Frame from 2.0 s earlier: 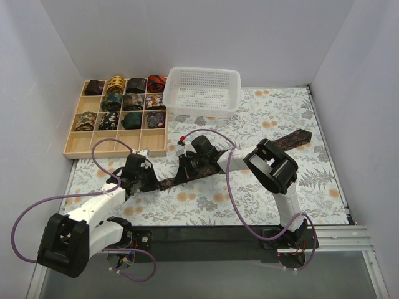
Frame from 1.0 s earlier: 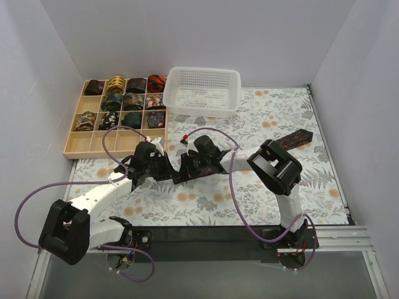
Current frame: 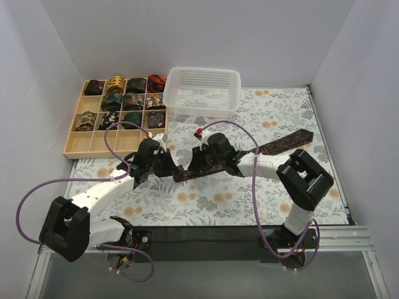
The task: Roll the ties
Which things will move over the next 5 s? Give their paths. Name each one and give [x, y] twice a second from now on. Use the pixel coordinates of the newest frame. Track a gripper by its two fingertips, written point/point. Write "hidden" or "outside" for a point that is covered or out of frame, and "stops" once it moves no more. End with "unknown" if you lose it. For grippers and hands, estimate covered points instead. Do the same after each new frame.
robot's left gripper: [182, 169]/[183, 168] [178, 170]/[179, 169] [179, 171]/[179, 171] [181, 170]/[182, 170] [183, 171]/[185, 168] [189, 169]/[191, 165] [192, 173]/[194, 170] [191, 173]/[193, 170] [191, 173]/[193, 170] [191, 173]/[193, 170] [196, 171]/[197, 169]
robot's right gripper: [188, 169]/[191, 167] [181, 169]/[183, 167] [177, 179]/[179, 178] [178, 176]/[180, 175] [186, 166]/[189, 165] [189, 169]/[193, 167] [189, 168]/[193, 166] [189, 170]/[192, 169] [190, 172]/[192, 172] stops

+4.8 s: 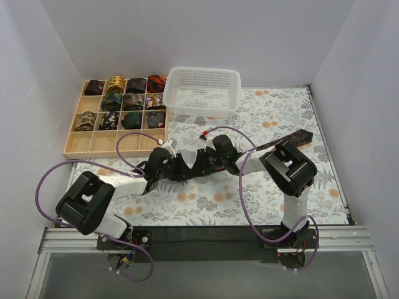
dark brown patterned tie: [245, 156] [245, 156] [245, 156] [245, 156] [245, 156] [233, 156] [222, 157] [216, 159] stops
robot's left gripper: [194, 172]/[196, 169] [193, 167]/[195, 163] [181, 178]/[185, 171] [183, 176]/[186, 170] [185, 173]/[185, 173] [169, 165]/[169, 164] [149, 165]/[149, 165] [160, 173]/[160, 173] [161, 170]/[161, 170] [151, 172]/[152, 172] [157, 175]/[160, 174]
robot's right gripper: [189, 173]/[191, 173] [191, 172]/[191, 172] [193, 171]/[193, 171] [193, 171]/[193, 171] [193, 172]/[193, 172] [197, 166]/[200, 166] [207, 166]/[210, 165] [211, 165]/[214, 164] [210, 164]/[212, 164] stops

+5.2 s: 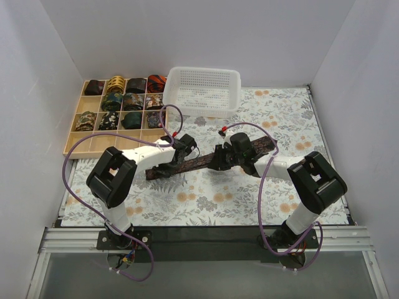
robot's left gripper: [160, 175]/[163, 175] [163, 175]/[167, 174] [167, 171]/[172, 169] [165, 174]/[168, 173] [159, 177]/[165, 175] [165, 168]/[172, 164] [144, 164]/[153, 155] [147, 175]/[151, 164] [154, 176]/[155, 168] [155, 171]/[161, 157] [163, 167]/[178, 163]
robot's right gripper: [208, 166]/[210, 166] [208, 168]/[210, 168] [208, 168]/[210, 167] [207, 167]/[209, 166] [208, 168]/[210, 168] [208, 168]/[210, 167] [207, 169]/[209, 169] [206, 170]/[208, 170] [206, 170]/[208, 170] [206, 166]/[208, 165] [219, 157]/[223, 155]

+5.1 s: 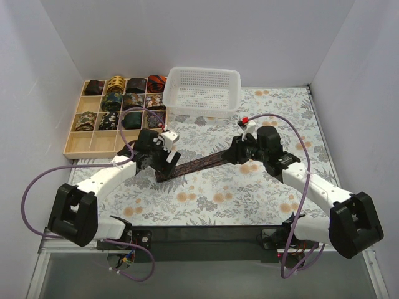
robot's left gripper: [163, 168]/[179, 166] [162, 178]/[178, 181] [166, 180]/[174, 182] [164, 177]/[173, 179] [164, 160]/[178, 156] [157, 175]/[164, 166] [160, 176]/[164, 170] [161, 176]/[166, 171] [163, 175]/[167, 169] [161, 176]/[166, 168] [164, 173]/[167, 166]
robot's right gripper: [221, 156]/[225, 154] [222, 158]/[232, 153] [224, 157]/[234, 153] [224, 160]/[235, 155] [222, 161]/[232, 156] [202, 159]/[210, 156] [179, 163]/[184, 161] [172, 165]/[176, 164] [170, 169]/[173, 168] stops

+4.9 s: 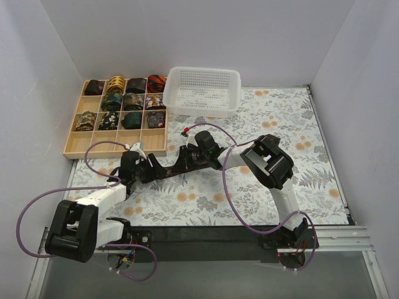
dark brown patterned tie: [219, 158] [219, 158] [214, 156] [209, 156] stops
robot's left gripper: [164, 174]/[167, 166] [166, 171]/[166, 170] [155, 158]/[155, 158] [151, 165]/[152, 165] [163, 166]/[164, 166] [168, 168]/[172, 167] [170, 163]/[182, 161] [150, 162]/[160, 153] [156, 166]/[162, 156] stops
robot's right gripper: [172, 170]/[173, 170] [172, 170]/[174, 170] [194, 158]/[203, 155] [211, 161]/[226, 156] [224, 160]/[240, 156] [229, 162]/[244, 159] [226, 161]/[240, 158] [205, 163]/[214, 160] [185, 165]/[188, 164] [171, 165]/[173, 164] [168, 165]/[169, 165]

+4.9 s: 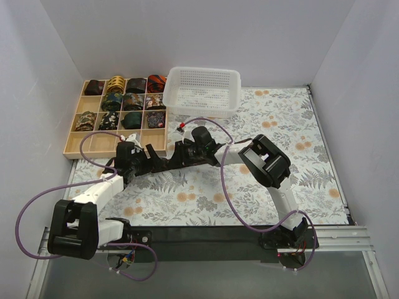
robot's left gripper: [157, 168]/[163, 156] [153, 165]/[156, 153] [156, 170]/[159, 159] [160, 167]/[162, 158] [163, 165]/[164, 163] [151, 161]/[152, 160] [152, 164]/[154, 163] [164, 167]/[172, 166] [171, 160]/[184, 156] [151, 166]/[159, 153] [158, 167]/[161, 154]
robot's right gripper: [167, 165]/[169, 165] [175, 162]/[178, 160] [190, 159]/[194, 157] [191, 160]/[195, 157] [195, 160]/[199, 158] [207, 156]/[212, 154] [215, 157]/[220, 155] [224, 156]/[229, 154] [225, 156]/[230, 154] [224, 158]/[230, 156] [224, 159]/[230, 157]

